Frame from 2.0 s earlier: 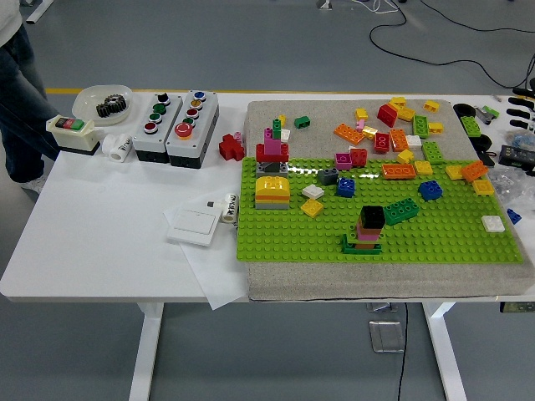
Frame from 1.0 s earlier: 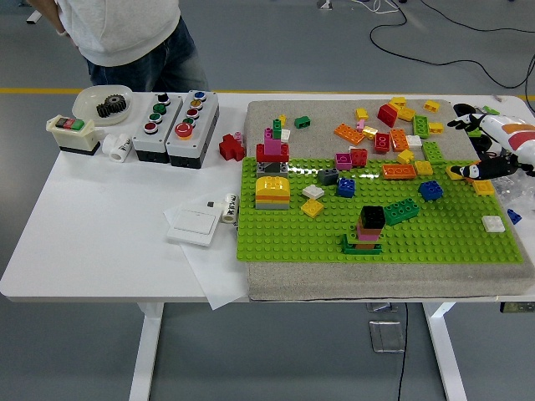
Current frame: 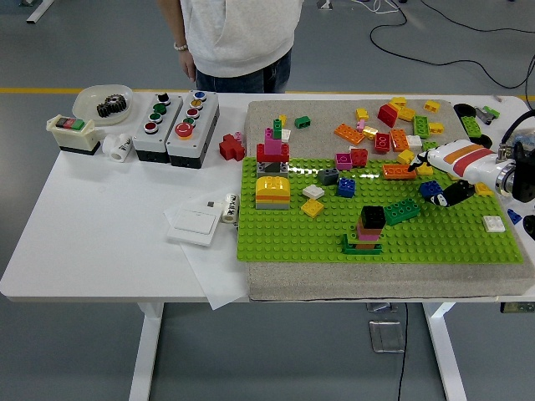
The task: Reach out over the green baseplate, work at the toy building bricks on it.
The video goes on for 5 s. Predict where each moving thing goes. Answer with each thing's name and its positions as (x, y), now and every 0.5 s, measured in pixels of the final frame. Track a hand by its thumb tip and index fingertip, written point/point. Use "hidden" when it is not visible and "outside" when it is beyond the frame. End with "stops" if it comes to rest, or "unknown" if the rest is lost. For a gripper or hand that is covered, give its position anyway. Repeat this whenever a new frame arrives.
long dark green brick: (400, 211) (400, 211) (400, 211) (400, 211) (400, 211) (401, 211) (401, 212) (399, 212) (393, 196) (390, 169) (389, 173)
white striped robot hand: (425, 199)/(408, 170) (423, 205)/(402, 178) (422, 213)/(396, 183) (416, 218)/(387, 186) (408, 222)/(382, 192) (410, 221)/(393, 199) (409, 221)/(396, 202) (405, 219)/(393, 201) (398, 205)/(389, 185) (394, 178)/(390, 157) (394, 183)/(387, 160)
human hand on the left: (194, 77)/(191, 80) (203, 90)/(194, 95) (194, 93)/(177, 92) (191, 94)/(170, 91) stops

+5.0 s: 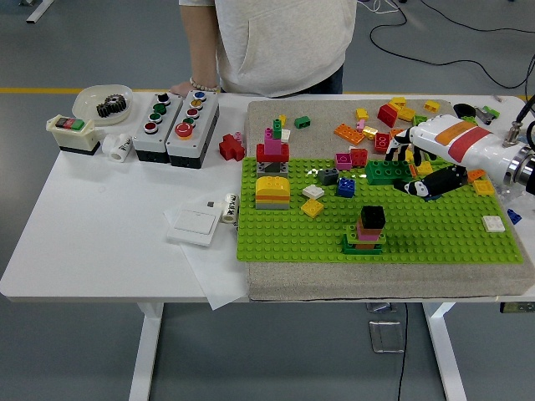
long dark green brick: (389, 173) (376, 211) (369, 203) (362, 200) (357, 211) (363, 209) (370, 207) stops
white striped robot hand: (394, 183)/(387, 160) (384, 222)/(374, 198) (377, 219)/(368, 192) (371, 216)/(363, 188) (367, 225)/(359, 197) (371, 224)/(366, 196) (377, 223)/(373, 196) stops
human hand on the left: (191, 94)/(170, 91) (191, 94)/(170, 91) (191, 94)/(170, 91) (192, 94)/(171, 91) (257, 83)/(248, 90) (229, 90)/(201, 90) (223, 99)/(205, 90) stops
human hand on the right: outside outside outside (431, 114)/(451, 120) (448, 162)/(480, 165) (452, 165)/(487, 166) (455, 165)/(485, 166) stops

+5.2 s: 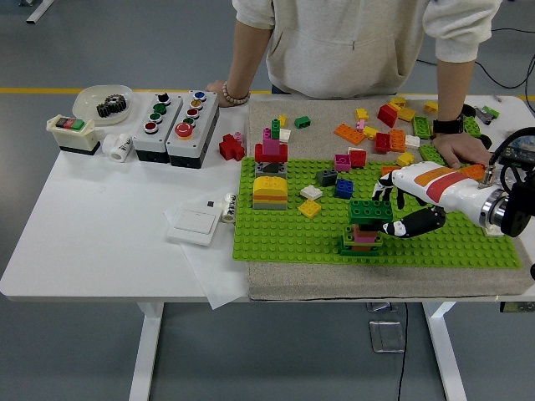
long dark green brick: (370, 212) (369, 212) (332, 239) (308, 263) (308, 263) (308, 249) (321, 195) (388, 210) stops
white striped robot hand: (379, 227)/(374, 200) (376, 226)/(373, 200) (374, 225)/(370, 202) (373, 216)/(369, 193) (368, 205)/(364, 178) (372, 183)/(373, 148) (380, 174)/(382, 137) (381, 172)/(385, 135) (416, 158)/(419, 125) (421, 167)/(424, 139) (396, 176)/(398, 150)
human hand on the left: (222, 100)/(206, 89) (222, 100)/(206, 89) (222, 100)/(206, 89) (232, 97)/(217, 88) (280, 114)/(266, 119) (321, 230)/(292, 249) (328, 187)/(316, 208) (392, 206)/(389, 222) (322, 108)/(316, 120) (243, 47)/(245, 54) (204, 45)/(213, 49)
human hand on the right: (456, 167)/(486, 166) (456, 167)/(486, 166) (456, 167)/(486, 166) (456, 167)/(486, 167) (456, 167)/(485, 167) (455, 164)/(484, 165) (455, 163)/(483, 164) (454, 161)/(482, 164) (453, 159)/(481, 161) (449, 144)/(480, 143) (422, 108)/(452, 112)

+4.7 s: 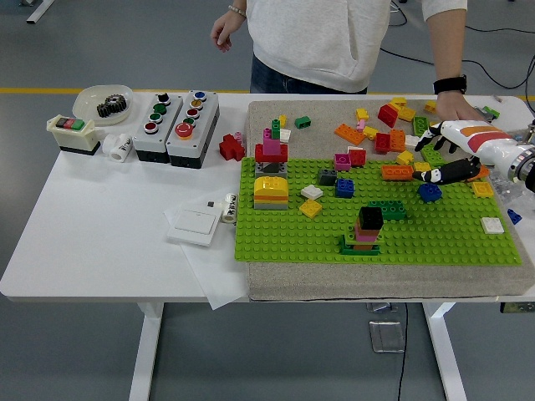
white striped robot hand: (413, 175)/(415, 150) (385, 176)/(387, 150) (387, 187)/(379, 158) (402, 200)/(385, 167) (420, 201)/(401, 168) (427, 202)/(411, 170) (427, 199)/(416, 176) (427, 198)/(418, 178) (428, 198)/(418, 178) (433, 200)/(419, 178) (433, 200)/(420, 179)
human hand on the left: (220, 44)/(227, 49) (194, 45)/(204, 49) (188, 50)/(199, 53) (203, 61)/(209, 64) (193, 81)/(181, 82) (187, 92)/(166, 91) stops
human hand on the right: (446, 134)/(481, 132) (406, 91)/(432, 98) (393, 97)/(416, 107) (384, 123)/(406, 134) (373, 133)/(403, 146) (369, 139)/(401, 152) stops

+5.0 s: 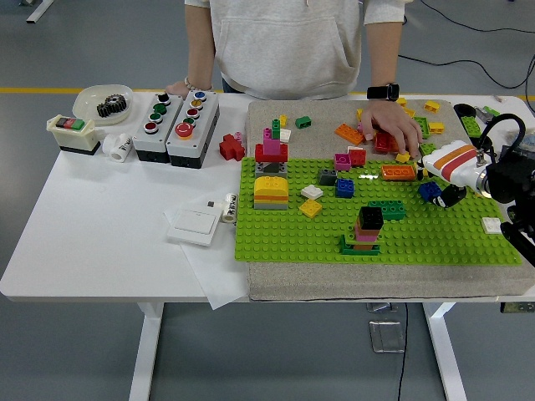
blue square brick: (430, 192) (429, 192) (428, 192) (425, 191) (417, 186) (409, 168) (396, 172) (381, 184) (379, 192) (382, 199) (379, 205)
white striped robot hand: (433, 200)/(420, 179) (432, 200)/(422, 182) (431, 201)/(422, 183) (427, 200)/(420, 182) (420, 196)/(413, 176) (412, 178)/(405, 158) (397, 183)/(389, 161) (383, 197)/(374, 172) (379, 204)/(372, 178) (383, 212)/(377, 186) (382, 218)/(374, 191)
human hand on the right: (369, 139)/(403, 152) (369, 139)/(403, 152) (370, 139)/(403, 152) (371, 140)/(405, 152) (387, 129)/(403, 150) (391, 127)/(399, 137) (387, 129)/(399, 136) (385, 131)/(395, 138) stops

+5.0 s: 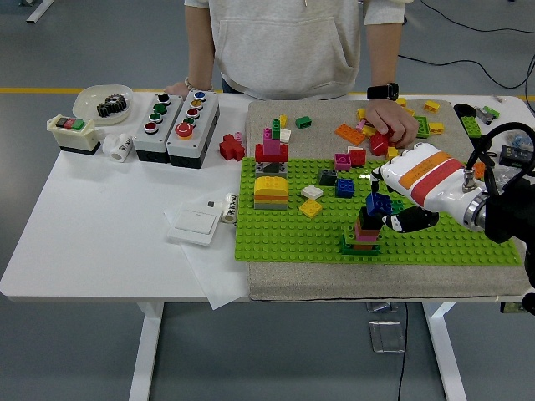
blue square brick: (379, 205) (372, 210) (369, 209) (372, 204) (376, 206) (376, 209) stops
red brick: (380, 144) (380, 144) (380, 144) (380, 144) (379, 144) (377, 144) (377, 144) (375, 143) (371, 143) stops
white striped robot hand: (382, 218)/(374, 191) (374, 223)/(368, 196) (370, 222)/(366, 195) (373, 217)/(369, 190) (376, 220)/(373, 193) (375, 223)/(372, 196) stops
human hand on the right: (385, 132)/(393, 141) (384, 132)/(392, 141) (384, 132)/(392, 141) (384, 132)/(392, 141) (383, 132)/(391, 141) (382, 132)/(391, 141) (381, 132)/(391, 141) (381, 130)/(391, 141) (372, 131)/(390, 141) (360, 135)/(390, 141) (360, 135)/(390, 141)

